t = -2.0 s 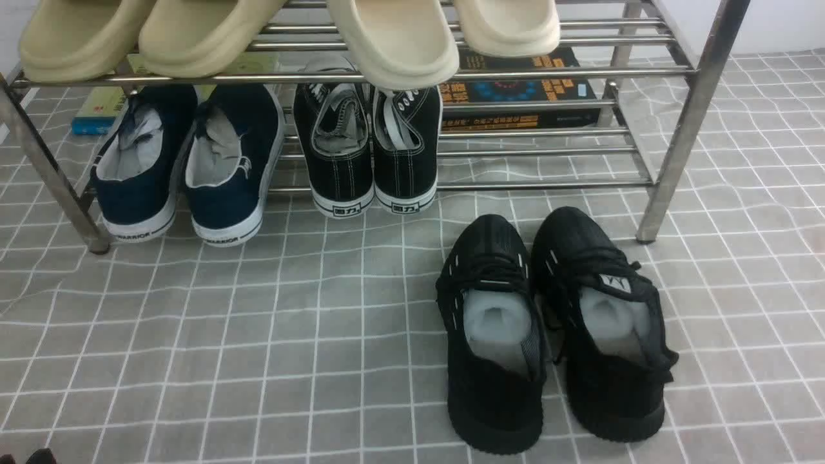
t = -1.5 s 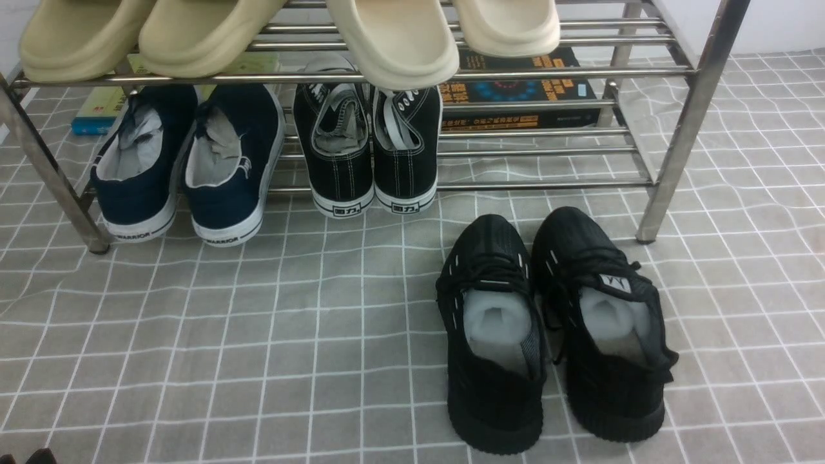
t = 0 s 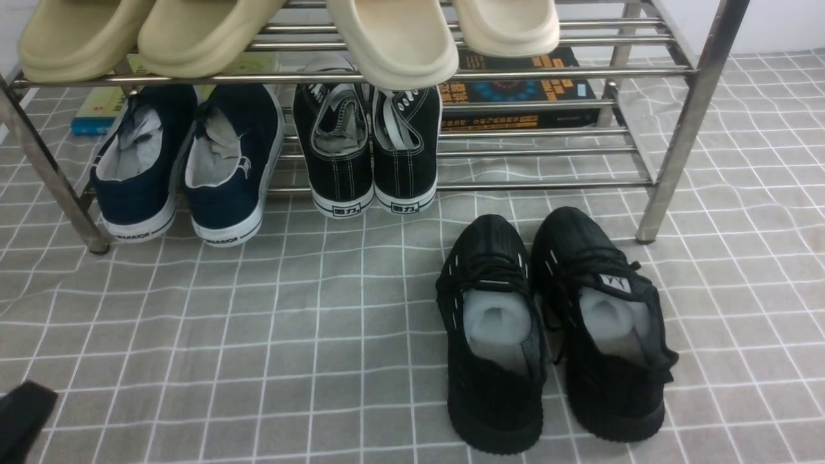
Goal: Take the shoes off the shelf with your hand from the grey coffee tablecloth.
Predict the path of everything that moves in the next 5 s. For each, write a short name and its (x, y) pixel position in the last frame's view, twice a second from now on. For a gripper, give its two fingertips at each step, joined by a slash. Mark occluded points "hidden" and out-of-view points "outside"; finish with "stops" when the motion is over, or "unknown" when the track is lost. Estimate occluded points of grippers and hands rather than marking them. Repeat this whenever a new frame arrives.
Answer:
navy slip-on shoe: (142, 162) (142, 162) (142, 162) (142, 162) (131, 191) (121, 219) (111, 282) (101, 354) stops
robot's left gripper: (41, 402)/(42, 400) (101, 320)/(110, 306) (129, 202)/(152, 156) (82, 211)/(99, 166) (101, 220)/(113, 180) (78, 246)/(81, 241) (18, 357)/(23, 352) (22, 431)/(28, 426) outside/(20, 376) (117, 225)/(166, 182) (181, 226)/(209, 180)

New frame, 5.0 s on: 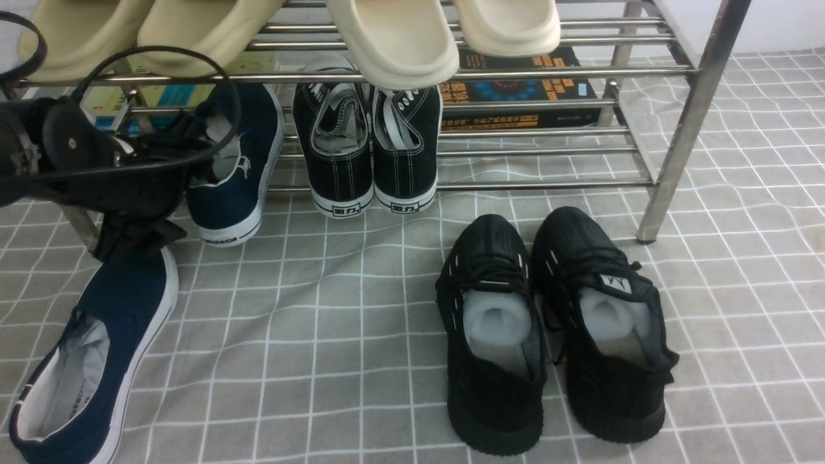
navy slip-on shoe with white logo: (232, 162) (223, 180) (227, 284) (236, 357) (237, 357) stops
robot's left gripper: (181, 226)/(209, 180) (180, 247)/(183, 243) (164, 358)/(169, 355) (161, 417)/(167, 414) (170, 420)/(175, 416) (162, 408)/(183, 397) (100, 346)/(129, 338) (165, 430)/(166, 430) (183, 427)/(185, 427) (179, 425)/(183, 426) (80, 425)/(87, 425)

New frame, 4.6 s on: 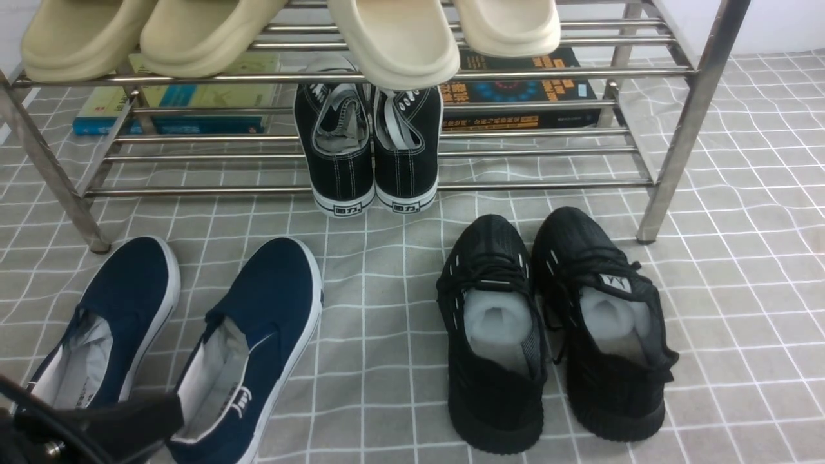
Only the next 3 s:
robot's left gripper: (172, 412)/(177, 413) (61, 443)/(68, 442) outside outside stops

